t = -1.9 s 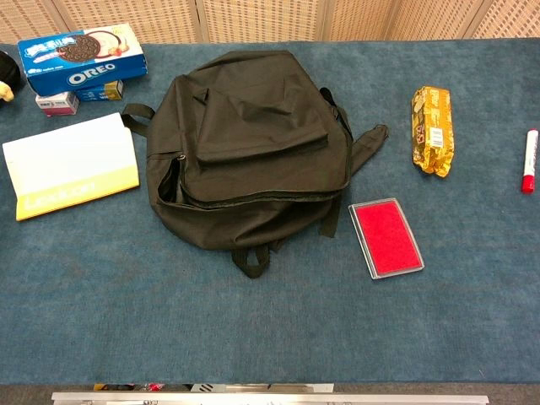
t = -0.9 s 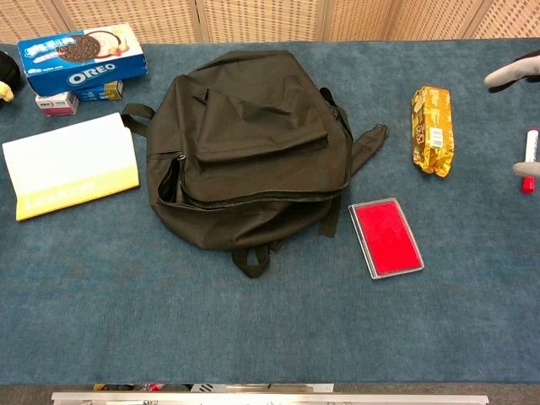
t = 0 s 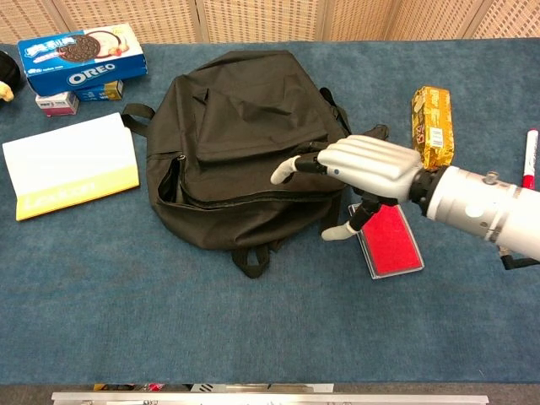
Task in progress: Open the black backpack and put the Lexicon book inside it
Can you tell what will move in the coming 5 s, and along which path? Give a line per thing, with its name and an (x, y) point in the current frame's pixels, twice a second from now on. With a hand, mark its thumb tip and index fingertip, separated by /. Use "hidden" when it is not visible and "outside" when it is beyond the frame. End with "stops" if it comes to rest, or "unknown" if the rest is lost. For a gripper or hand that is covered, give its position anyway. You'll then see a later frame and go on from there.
white and yellow Lexicon book: (73, 166) (73, 166) (73, 166) (73, 166) (73, 166) (73, 167) (73, 169) (73, 169) (72, 166) (70, 154) (67, 138)
left robot hand: outside outside outside outside (39, 204)/(55, 132) (56, 212)/(75, 147) (62, 218)/(80, 153) (62, 213)/(79, 150) (63, 204)/(78, 152) (58, 186)/(67, 158) (48, 166)/(48, 154)
right robot hand: (323, 235)/(273, 181) (318, 265)/(273, 219) (332, 203)/(290, 141) (365, 145)/(328, 68) (398, 123)/(363, 40) (406, 131)/(370, 48) (412, 135)/(377, 55) (415, 139)/(380, 60) (420, 139)/(386, 59) (427, 138)/(393, 58) (432, 135)/(400, 54)

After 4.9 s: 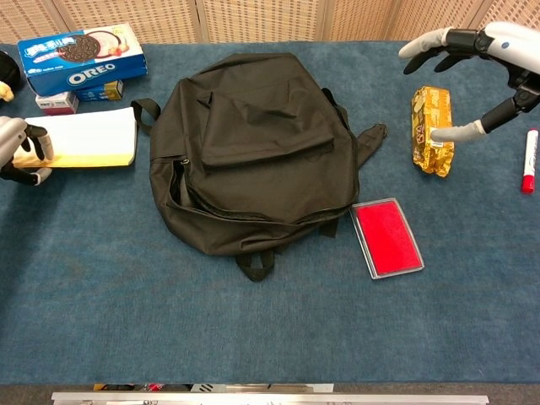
white and yellow Lexicon book: (67, 140) (67, 129) (61, 116) (54, 106) (58, 118) (62, 127) (61, 131) (59, 131) (59, 131) (58, 133) (55, 126)
left robot hand: (50, 170)/(51, 158) (41, 148)/(38, 138) (22, 135)/(19, 124) (0, 132)/(0, 119) outside outside outside outside outside outside outside
right robot hand: (432, 135)/(400, 54) (434, 136)/(402, 52) (431, 147)/(396, 59) (417, 173)/(374, 84) (382, 193)/(338, 123) (352, 212)/(307, 159) (335, 223)/(292, 172) (325, 211)/(290, 171) (318, 195)/(294, 174) (313, 186)/(303, 183) (299, 157)/(290, 154)

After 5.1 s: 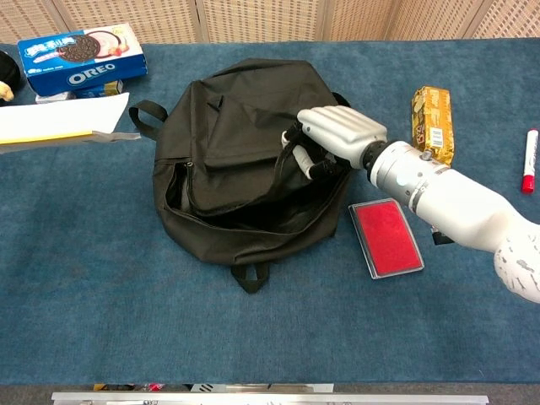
black backpack: (254, 162) (255, 161) (256, 148) (255, 136) (251, 130) (248, 129) stops
white and yellow Lexicon book: (54, 124) (44, 111) (66, 122) (97, 128) (134, 132) (178, 143) (209, 150) (216, 158) (225, 153) (215, 145) (217, 145)
left robot hand: outside outside outside (37, 149)/(33, 139) (67, 149)/(63, 138) (120, 156)/(117, 145) (163, 163)/(160, 153) (180, 173)/(177, 164) (194, 161)/(190, 151) (181, 154)/(177, 144) (192, 160)/(187, 150)
right robot hand: (296, 149)/(286, 146) (306, 89)/(297, 83) (303, 45)/(296, 34) (284, 12)/(281, 6) (255, 1)/(254, 0) (241, 0)/(240, 0) (239, 0)/(238, 0) (238, 0)/(237, 0) (234, 0)/(233, 0) stops

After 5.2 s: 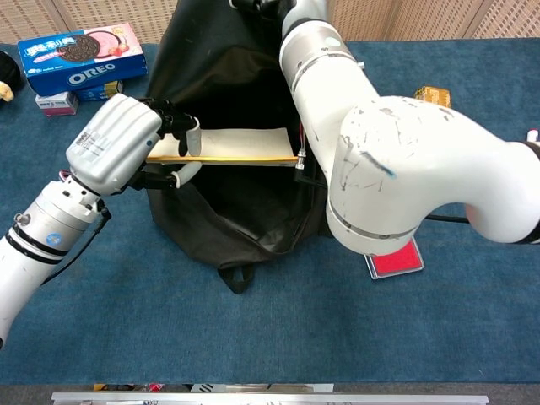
black backpack: (245, 130) (245, 130) (245, 130) (245, 130) (245, 130) (245, 130) (245, 130) (246, 130) (248, 131) (251, 133) (252, 141)
white and yellow Lexicon book: (221, 147) (238, 149) (234, 145) (227, 142) (222, 143) (231, 143) (240, 144) (244, 149) (243, 152) (242, 153) (244, 161)
left robot hand: (200, 164)/(195, 154) (217, 160)/(212, 151) (206, 154)/(201, 145) (198, 154)/(192, 145) (198, 157)/(192, 149) (208, 150)/(201, 143) (220, 156)/(213, 148) (219, 167)/(223, 139) (201, 176)/(217, 119) (154, 180)/(170, 109) (113, 161)/(122, 87)
right robot hand: (231, 0)/(230, 0) (231, 0)/(230, 0) (230, 0)/(229, 0) (229, 0)/(229, 0) (229, 0)/(229, 0) (232, 0)/(232, 0) (232, 0)/(232, 0) (238, 0)/(238, 0) (252, 0)/(251, 0) (270, 0)/(268, 0) (258, 13)/(253, 10)

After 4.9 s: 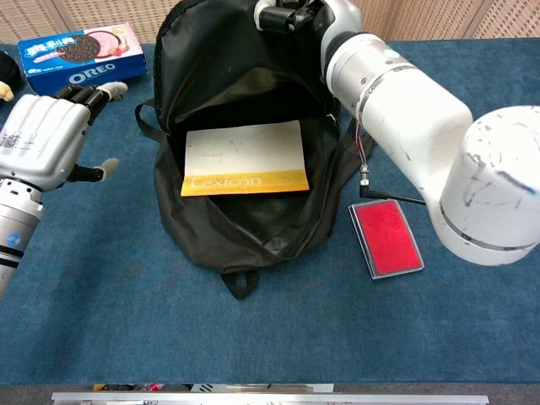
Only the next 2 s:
black backpack: (251, 137) (254, 159) (262, 165) stops
left robot hand: (117, 162)/(127, 88) (98, 158)/(103, 82) (91, 153)/(94, 76) (68, 146)/(66, 72) (25, 160)/(24, 99)
right robot hand: (263, 2)/(261, 0) (239, 59)/(220, 50) (260, 124)/(254, 20) (419, 48)/(411, 31) outside

